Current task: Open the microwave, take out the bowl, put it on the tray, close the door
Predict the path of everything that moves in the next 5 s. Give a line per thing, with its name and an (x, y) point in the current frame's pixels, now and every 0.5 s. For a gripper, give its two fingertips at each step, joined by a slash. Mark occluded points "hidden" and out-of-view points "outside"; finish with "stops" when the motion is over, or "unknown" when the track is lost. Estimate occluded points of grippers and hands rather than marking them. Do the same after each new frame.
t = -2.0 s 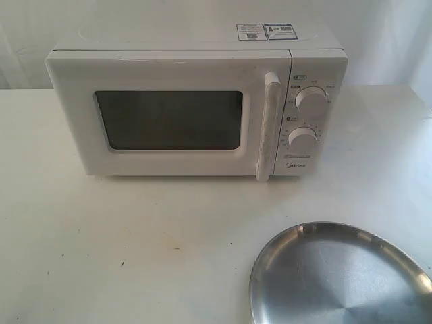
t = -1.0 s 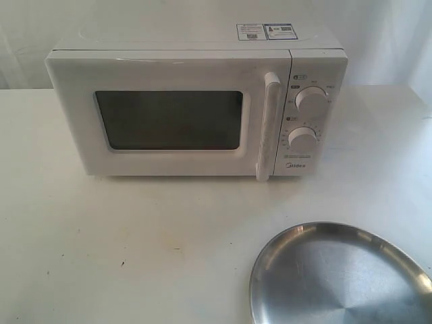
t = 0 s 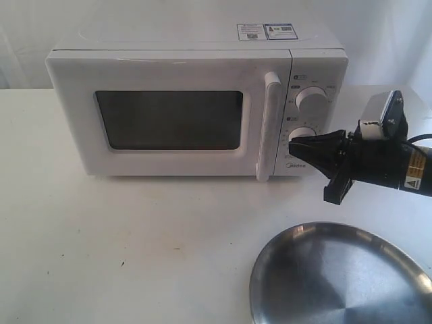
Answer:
white microwave door: (170, 116) (170, 116) (169, 117) (169, 118) (168, 119) (168, 120) (168, 122) (166, 130) (166, 130) (153, 141) (89, 190)
robot's right gripper: (291, 147)/(293, 145) (276, 152)/(292, 129) (247, 143)/(258, 128) (245, 145)/(255, 130) (247, 150)/(252, 140) (248, 146)/(253, 138) (235, 163)/(244, 143) (246, 190)/(250, 167) (271, 211)/(278, 191) (294, 129)/(294, 128) (242, 132)/(242, 132)

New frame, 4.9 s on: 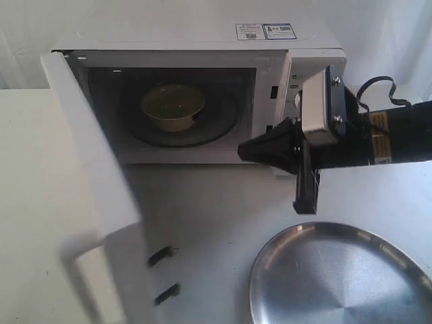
white microwave door: (98, 189) (35, 196) (41, 197) stops
cream bowl: (173, 107) (173, 107) (173, 107) (173, 107) (176, 110) (221, 145) (265, 180) (310, 215) (350, 242) (360, 248) (360, 248)
robot's right gripper: (241, 149)/(241, 149) (196, 119)/(196, 119) (165, 116)/(165, 115) (152, 137)/(164, 110) (157, 139)/(167, 110) (138, 131)/(139, 128) (175, 184)/(175, 180) (290, 252)/(291, 248) (319, 262)/(333, 245) (185, 169)/(204, 149) outside

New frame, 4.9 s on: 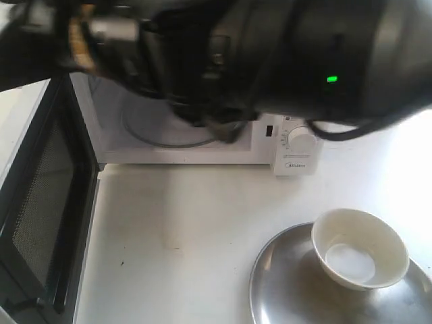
white microwave door: (41, 197) (43, 198) (132, 156) (168, 123) (170, 116) stops
robot's right gripper: outside outside (96, 2)/(96, 2) (196, 7)/(196, 6) (265, 21)/(265, 21) (298, 3)/(298, 3) (301, 176)/(301, 176) (356, 149)/(356, 149) outside outside outside

